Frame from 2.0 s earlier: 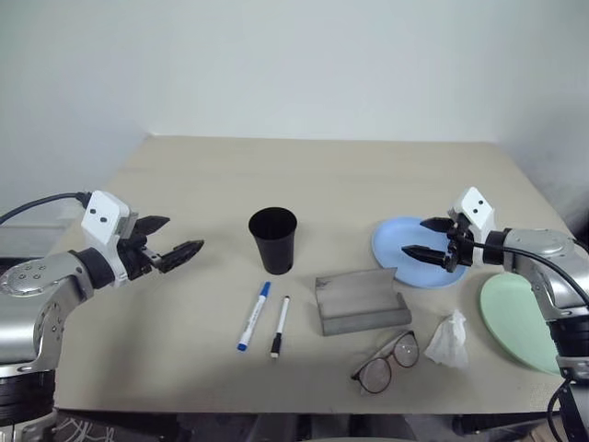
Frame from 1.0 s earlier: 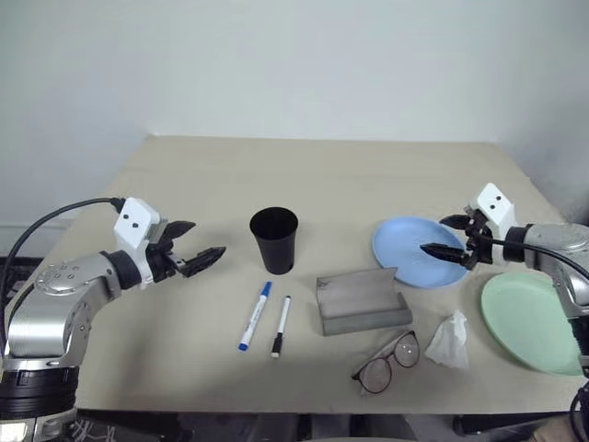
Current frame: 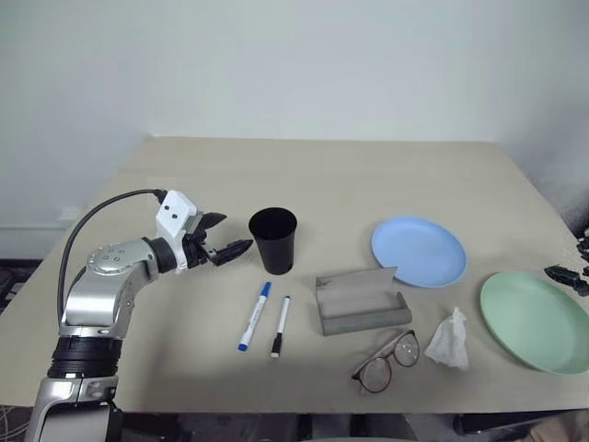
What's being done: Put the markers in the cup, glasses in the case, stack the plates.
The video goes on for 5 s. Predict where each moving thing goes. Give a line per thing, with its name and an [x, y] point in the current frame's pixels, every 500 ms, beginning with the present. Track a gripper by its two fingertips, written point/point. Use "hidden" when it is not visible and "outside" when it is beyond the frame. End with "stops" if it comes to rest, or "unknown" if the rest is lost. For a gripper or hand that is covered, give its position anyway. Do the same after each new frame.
green plate: [539, 323] [540, 323] [540, 320] [535, 316] [535, 316] [535, 316] [527, 308] [516, 298] [513, 277] [514, 256] [503, 233]
blue plate: [419, 251] [419, 251] [419, 251] [419, 251] [419, 251] [419, 251] [417, 250] [415, 248] [411, 243] stops
left gripper: [227, 216]/[253, 240] [227, 220]/[253, 244] [220, 222]/[247, 247] [218, 224]/[246, 248] [218, 224]/[246, 248] [217, 226]/[246, 250] stops
right gripper: [577, 247]/[544, 270] [583, 289]/[550, 297] [578, 289]/[550, 294] [571, 281]/[550, 275] [571, 281]/[545, 280] [566, 278]/[539, 285] [560, 278]/[545, 281] [554, 277]/[548, 275] [556, 260]/[553, 258] [563, 243]/[560, 241] [555, 223]/[551, 220]

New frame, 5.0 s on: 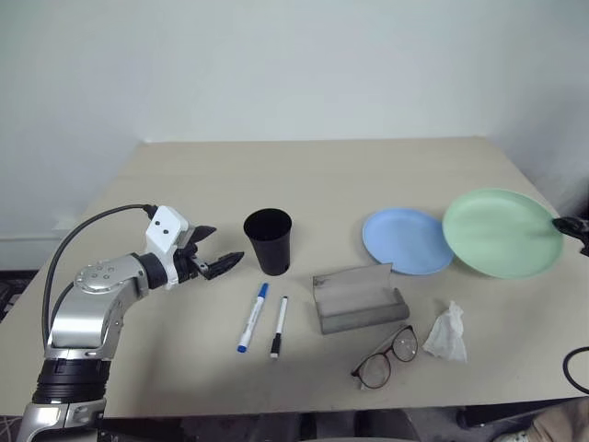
green plate: [503, 233] [433, 234] [418, 236] [413, 236] stops
crumpled white tissue: [449, 341] [449, 341] [449, 341] [449, 341] [449, 341] [449, 341] [449, 341] [449, 341] [452, 340] [442, 309] [409, 227]
left gripper: [217, 228]/[245, 252] [212, 226]/[240, 250] [206, 228]/[236, 251] [205, 227]/[235, 250] [205, 227]/[235, 250] [205, 226]/[235, 250] [207, 225]/[237, 249] stops
right gripper: [555, 223]/[551, 220] [476, 214]/[472, 212] [459, 218]/[456, 216] [453, 220]/[449, 218] [466, 217]/[443, 224] [454, 243]/[443, 264] [456, 275]/[461, 306] [449, 296]/[459, 329] [448, 321]/[453, 333] [441, 289]/[439, 296] [413, 214]/[410, 216]

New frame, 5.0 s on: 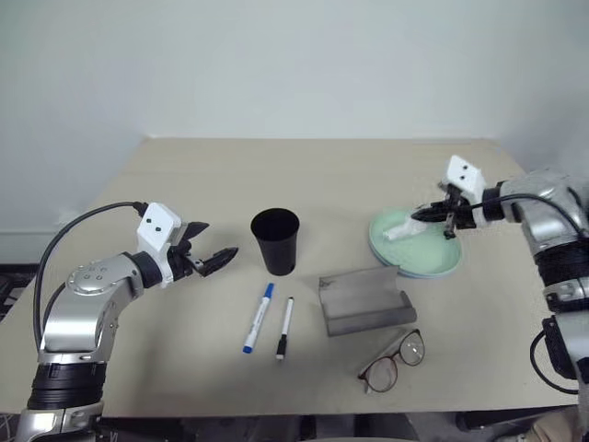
crumpled white tissue: [409, 227] [420, 249] [421, 249] stops
black cup: [273, 239] [273, 239] [273, 239] [293, 247] [279, 241] [275, 238] stops
left gripper: [210, 224]/[238, 248] [214, 224]/[242, 247] [265, 216]/[285, 250] [321, 240]/[343, 270] [299, 235]/[321, 263] [291, 226]/[313, 253] [293, 210]/[314, 241] [334, 225]/[352, 261] [357, 274]/[379, 305] [368, 299]/[390, 328] [375, 320]/[396, 346]
right gripper: [413, 214]/[410, 216] [425, 225]/[421, 240] [417, 199]/[413, 233] [412, 214]/[415, 249] [412, 218]/[414, 252] [412, 218]/[414, 253] [412, 220]/[414, 255] [413, 225]/[415, 259] [413, 229]/[416, 263] [411, 232]/[414, 266] [410, 238]/[412, 273]

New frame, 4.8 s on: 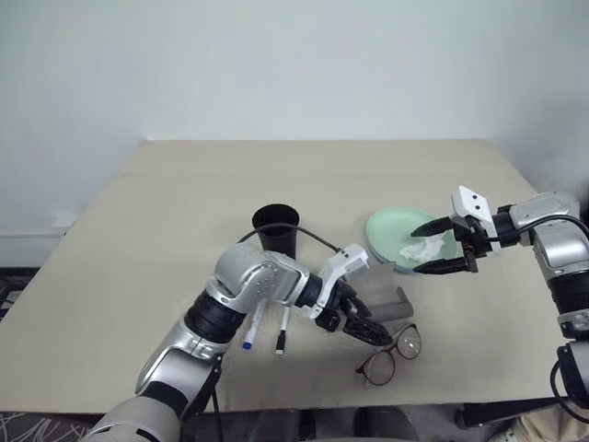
round-framed glasses: [389, 355] [389, 355] [391, 356] [392, 357] [391, 353] [390, 351] [395, 338] [382, 331] [362, 294] [366, 301] [369, 307]
left gripper: [372, 315]/[393, 342] [379, 328]/[402, 352] [386, 339]/[411, 362] [391, 346]/[405, 357] [392, 345]/[396, 348] [391, 343]/[395, 346] [395, 330]/[398, 332] [382, 321]/[386, 324] [361, 286]/[364, 289] [365, 298]/[369, 301] [374, 290]/[381, 301]
right gripper: [410, 234]/[412, 269] [410, 244]/[412, 279] [411, 250]/[412, 285] [411, 252]/[413, 287] [412, 251]/[414, 286] [412, 247]/[413, 282] [414, 241]/[414, 276] [427, 237]/[428, 272] [445, 242]/[448, 278] [439, 248]/[443, 284] [434, 252]/[439, 289]

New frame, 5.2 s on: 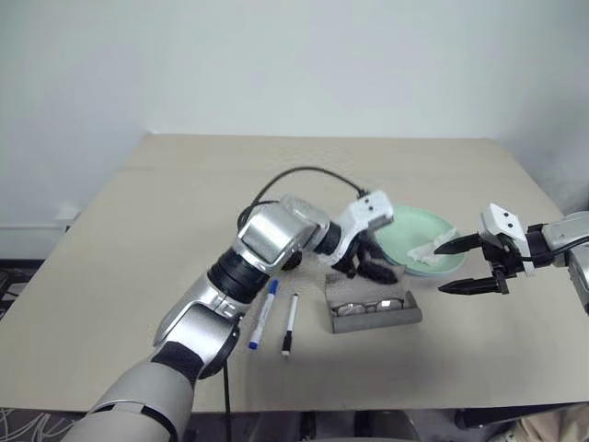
left gripper: [384, 258]/[398, 280] [385, 254]/[388, 257] [378, 267]/[381, 270] [374, 269]/[377, 272] [367, 265]/[370, 268] [363, 263]/[365, 266] [368, 276]/[371, 279] [368, 256]/[371, 259] [366, 264]/[369, 266] [363, 280]/[366, 283] [362, 295]/[364, 297]
right gripper: [433, 252]/[438, 289] [430, 247]/[435, 284] [428, 247]/[433, 284] [426, 248]/[430, 284] [424, 247]/[428, 283] stops

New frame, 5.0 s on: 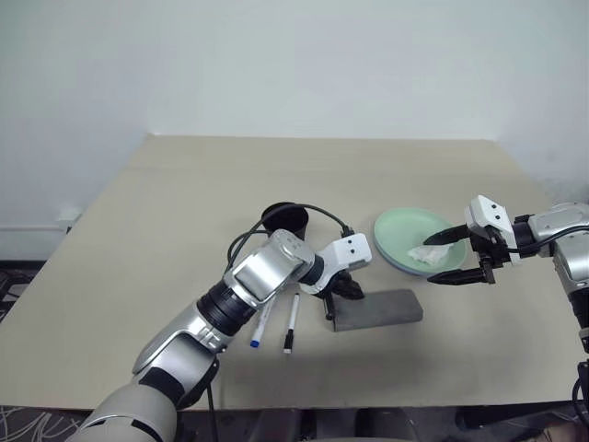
left gripper: [362, 295]/[364, 297] [352, 283]/[355, 285] [318, 277]/[341, 305] [305, 276]/[329, 299] [294, 276]/[319, 295] [289, 277]/[310, 292] [283, 278]/[302, 289] [288, 277]/[306, 289] [300, 287]/[318, 304] [293, 297]/[313, 316] [286, 307]/[307, 329]
right gripper: [422, 243]/[426, 280] [419, 244]/[423, 280] [410, 245]/[414, 282] [408, 246]/[414, 282] [408, 247]/[413, 282] [408, 245]/[413, 281] [409, 244]/[413, 280] [408, 245]/[413, 281] [407, 246]/[412, 282] [400, 252]/[407, 288] [394, 259]/[402, 294]

